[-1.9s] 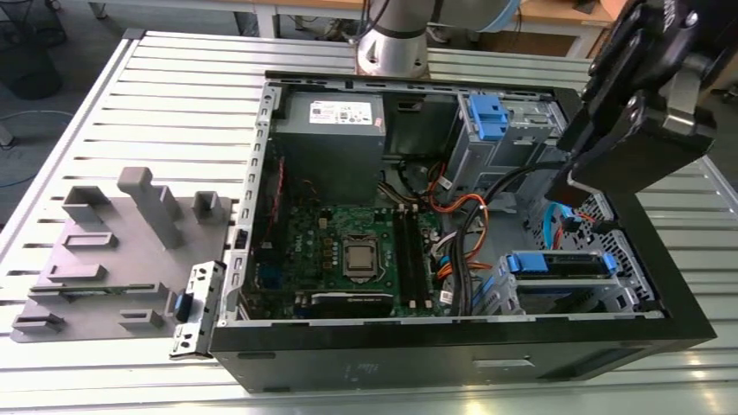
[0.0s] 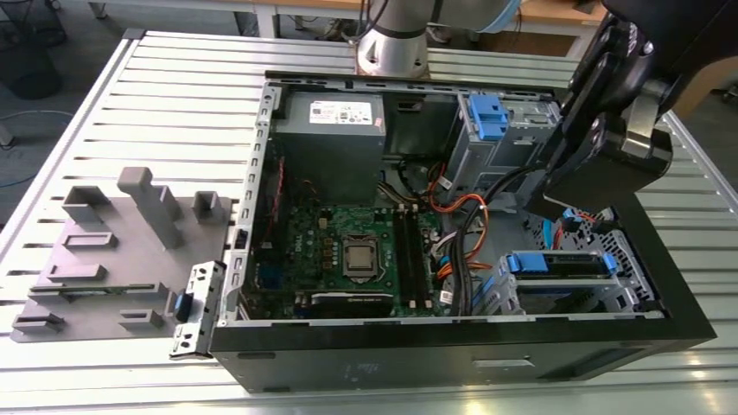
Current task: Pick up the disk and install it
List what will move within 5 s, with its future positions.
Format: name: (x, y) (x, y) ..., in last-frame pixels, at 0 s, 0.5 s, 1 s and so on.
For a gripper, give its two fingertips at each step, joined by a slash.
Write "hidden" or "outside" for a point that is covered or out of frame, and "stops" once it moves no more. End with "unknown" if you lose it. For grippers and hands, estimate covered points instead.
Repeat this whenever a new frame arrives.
gripper: (549, 162)/(537, 208) (548, 162)/(537, 208) (547, 164)/(537, 211) (547, 165)/(538, 211) (547, 165)/(538, 212) (549, 168)/(541, 214) (551, 169)/(544, 215) (551, 170)/(544, 216) (550, 176)/(544, 222) (551, 182)/(546, 227) (556, 184)/(551, 229)

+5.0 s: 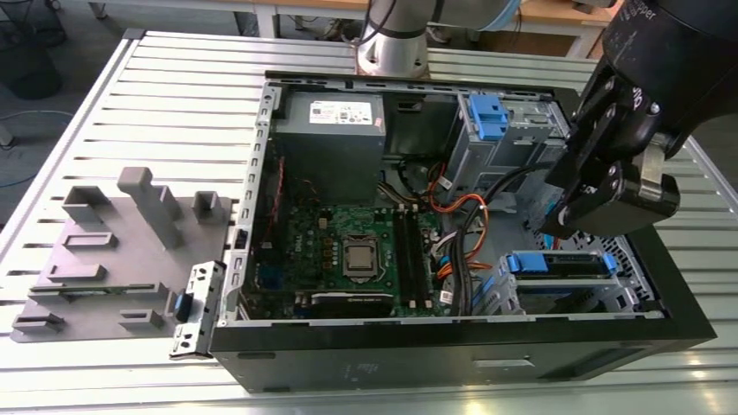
gripper: (556, 184)/(551, 229) (556, 184)/(552, 229) (555, 184)/(553, 230) (552, 184)/(554, 231) (548, 184)/(556, 232) (544, 185)/(557, 233) (544, 185)/(557, 234) (548, 185)/(562, 234) (558, 187)/(573, 235) (559, 191)/(574, 238) (557, 195)/(571, 241)

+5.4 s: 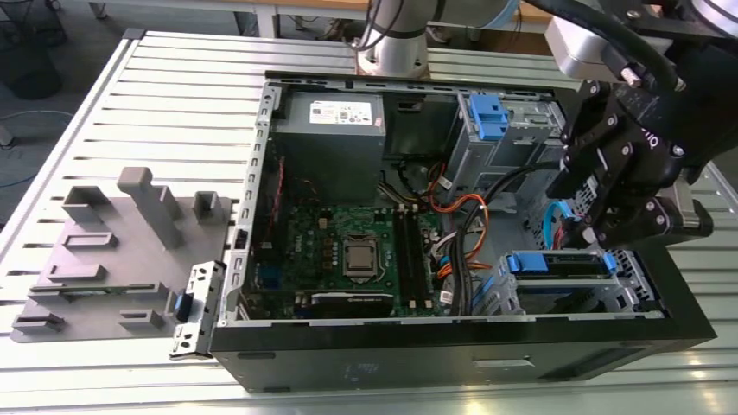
gripper: (557, 197)/(572, 242) (564, 199)/(579, 244) (573, 203)/(588, 247) (572, 207)/(587, 250) (576, 209)/(591, 251) (576, 208)/(590, 249) (576, 207)/(590, 248) (573, 211)/(586, 250) (570, 214)/(584, 253) (570, 214)/(584, 253) (571, 220)/(580, 248)

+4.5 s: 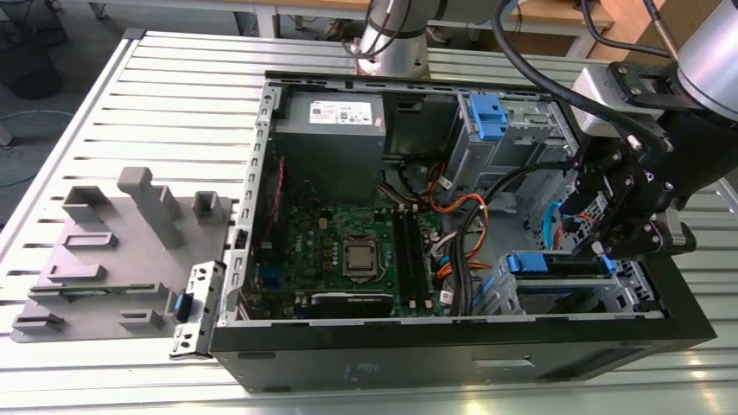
gripper: (570, 214)/(584, 253) (571, 220)/(580, 248) (574, 231)/(576, 237) (574, 232)/(576, 237) (575, 239)/(577, 245) (575, 242)/(577, 248) (574, 246)/(576, 251) (573, 247)/(575, 253) (572, 248)/(574, 254) stops

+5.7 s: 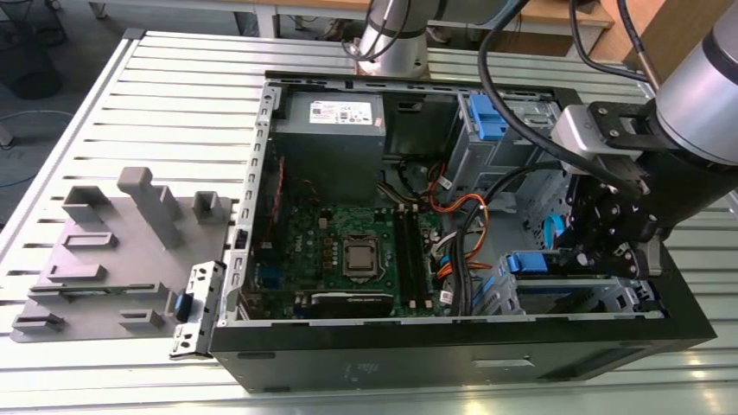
gripper: (566, 246)/(572, 264) (569, 243)/(575, 261) (573, 240)/(579, 258) (584, 240)/(590, 257) (584, 240)/(591, 257) (584, 240)/(591, 257) (585, 239)/(591, 257) (591, 233)/(598, 251) (592, 230)/(599, 248) (587, 220)/(593, 237) (588, 218)/(594, 235)

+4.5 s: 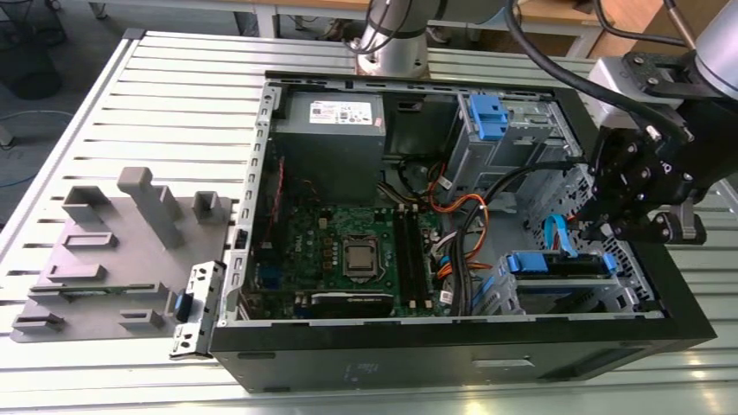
gripper: (587, 220)/(593, 237) (588, 218)/(594, 235) (589, 213)/(595, 229) (595, 213)/(601, 230) (600, 214)/(607, 231) (602, 214)/(609, 231) (602, 215)/(609, 232) (602, 215)/(609, 232) (603, 217)/(608, 230) stops

